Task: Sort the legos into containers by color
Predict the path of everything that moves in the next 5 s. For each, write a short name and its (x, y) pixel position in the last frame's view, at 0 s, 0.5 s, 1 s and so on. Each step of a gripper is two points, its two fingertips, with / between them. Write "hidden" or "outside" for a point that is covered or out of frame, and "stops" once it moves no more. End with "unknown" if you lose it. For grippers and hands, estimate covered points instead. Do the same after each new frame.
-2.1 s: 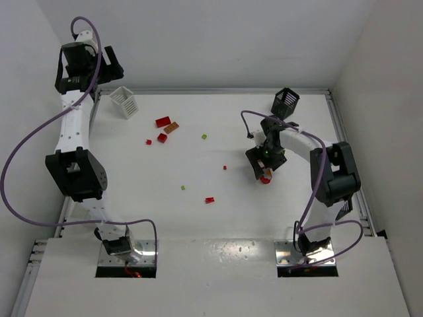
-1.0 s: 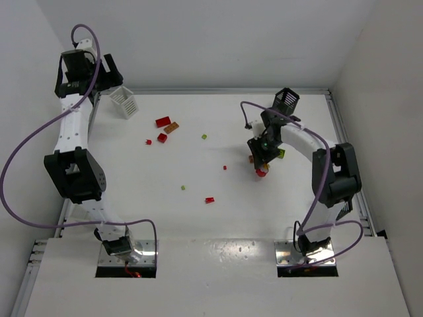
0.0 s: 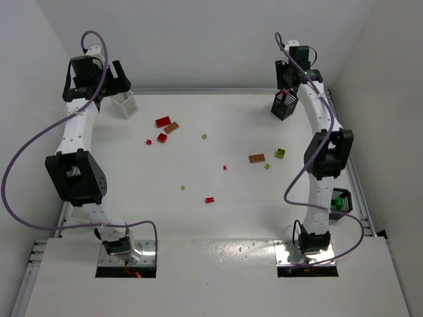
rounded red lego: (284, 91) (283, 97) (282, 102) (281, 108) (281, 108) (281, 108) (281, 108) (281, 108) (281, 108) hidden hidden
robot's left gripper: (111, 87)/(130, 83) (121, 94)/(140, 90) (141, 97)/(159, 99) (216, 128)/(231, 138) (261, 154)/(274, 163) (277, 150)/(290, 159) (273, 151)/(285, 159) (276, 152)/(283, 156) (222, 112)/(230, 114) (111, 74)/(119, 72) (116, 95)/(124, 94)
robot's right gripper: (281, 83)/(291, 81) (285, 81)/(294, 80) (282, 85)/(297, 82) (315, 81)/(336, 81) (328, 125)/(351, 130) (331, 125)/(353, 131) (330, 125)/(351, 131) (329, 124)/(351, 131) (310, 131)/(327, 133) (280, 133)/(294, 129) (274, 137)/(287, 131)

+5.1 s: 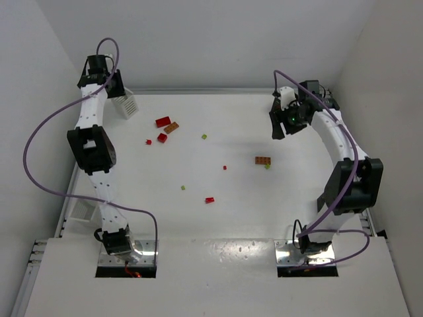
tiny red lego: (225, 168) (225, 168) (225, 168) (225, 168) (225, 168) (225, 168) (225, 168) (225, 168) (225, 168) (214, 167) (202, 167)
robot's left gripper: (116, 96)/(124, 94) (110, 92)/(126, 90) (111, 93)/(128, 91) (110, 89)/(127, 87) (108, 92)/(125, 90) (105, 93)/(122, 90) (104, 93)/(122, 90) (114, 106)/(131, 104) (114, 107)/(131, 106) (100, 113)/(117, 110) (113, 115)/(130, 114)
robot's right gripper: (274, 137)/(287, 131) (269, 144)/(280, 137) (261, 172)/(265, 166) (269, 181)/(276, 174) (262, 175)/(270, 169) (260, 170)/(268, 164) (261, 167)/(268, 162) (261, 166)/(264, 164) (239, 169)/(241, 166) (191, 167)/(193, 163) (201, 155)/(208, 142)

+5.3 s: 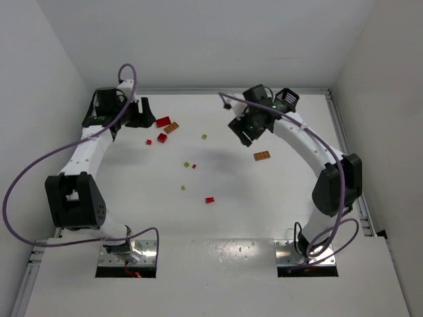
long red lego brick: (163, 122) (163, 122) (163, 122) (163, 122) (165, 122) (177, 123) (200, 135) (214, 144) (229, 132) (265, 102) (287, 94)
robot's left gripper: (139, 117)/(155, 119) (151, 109)/(166, 113) (152, 115)/(165, 120) (153, 115)/(166, 120) (159, 121)/(163, 123) (168, 125)/(171, 126) (204, 146)/(205, 148) (209, 145)/(209, 146) (211, 145)/(212, 148) (175, 122)/(187, 130) (141, 124)/(160, 128)
robot's right gripper: (242, 143)/(252, 132) (265, 150)/(276, 141) (273, 149)/(285, 142) (271, 151)/(282, 144) (270, 150)/(281, 144) (254, 135)/(265, 129) (228, 125)/(234, 125) (218, 143)/(223, 140) (216, 145)/(217, 144) (258, 110)/(262, 109) (292, 93)/(297, 92)

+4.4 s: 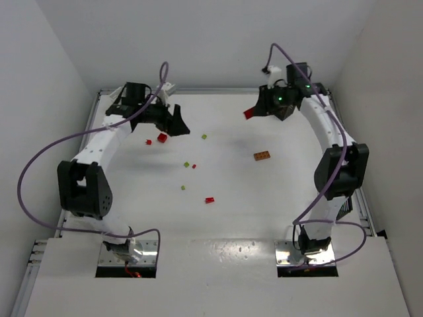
long red lego brick: (252, 112) (285, 95) (286, 97) (285, 102) (285, 102) (285, 102) hidden (285, 102) stops
square red lego brick: (162, 137) (162, 137) (162, 137) (162, 137) (162, 137) (173, 135) (196, 135) (207, 144) (209, 143) (208, 142) (215, 140)
robot's left gripper: (179, 124)/(190, 132) (142, 123)/(161, 126) (137, 132)/(156, 136) (151, 133)/(166, 138) (158, 135)/(170, 139) (170, 141)/(175, 143) (199, 134)/(201, 133) (211, 144)/(212, 142) (212, 142)/(213, 141) (212, 141)/(213, 140) (207, 140)/(210, 137)
robot's right gripper: (253, 114)/(256, 113) (292, 92)/(297, 91) (289, 93)/(302, 90) (285, 94)/(299, 90) (281, 93)/(296, 89) (252, 122)/(262, 124) (231, 133)/(241, 127) (218, 148)/(224, 128) (209, 156)/(214, 135) (206, 147)/(211, 137) (209, 144)/(213, 136)

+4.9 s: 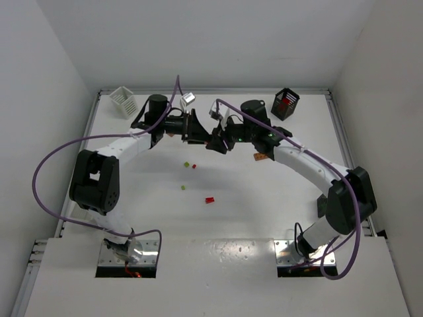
square red lego brick: (208, 141) (237, 135) hidden hidden (289, 101) stops
robot's left gripper: (211, 142)/(213, 140) (164, 104)/(170, 101) (165, 114)/(177, 121) (166, 125)/(179, 131) (169, 135)/(181, 142) (194, 145)/(199, 148) (199, 139)/(207, 143) (204, 135)/(210, 139) (202, 137)/(205, 139) (181, 122)/(183, 123) (123, 70)/(126, 70)
robot's right gripper: (207, 145)/(210, 137) (236, 138)/(242, 131) (288, 97)/(296, 97) (285, 96)/(294, 96) (283, 94)/(297, 93) (289, 88)/(304, 85) (292, 95)/(307, 92) (291, 95)/(307, 92) (290, 96)/(305, 93) stops

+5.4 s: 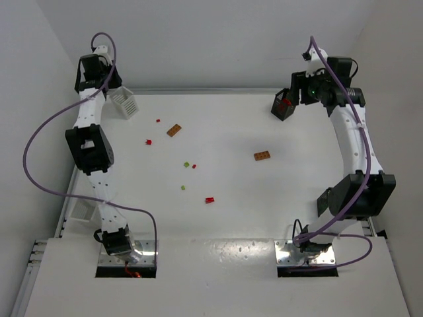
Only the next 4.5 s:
robot's left gripper: (118, 80)/(121, 79) (122, 86)/(126, 86) (115, 93)/(127, 90) (170, 122)/(178, 129) (184, 171)/(190, 178) (182, 166)/(190, 172) (185, 162)/(191, 167) (180, 163)/(182, 164) (138, 80)/(141, 81) (123, 96)/(126, 95)
robot's right gripper: (288, 97)/(303, 93) (287, 98)/(302, 95) (287, 99)/(302, 95) (285, 99)/(299, 95) (282, 102)/(300, 98) (282, 102)/(300, 98) (282, 102)/(300, 98) (282, 102)/(300, 97) (279, 99)/(297, 94) (279, 99)/(296, 94)

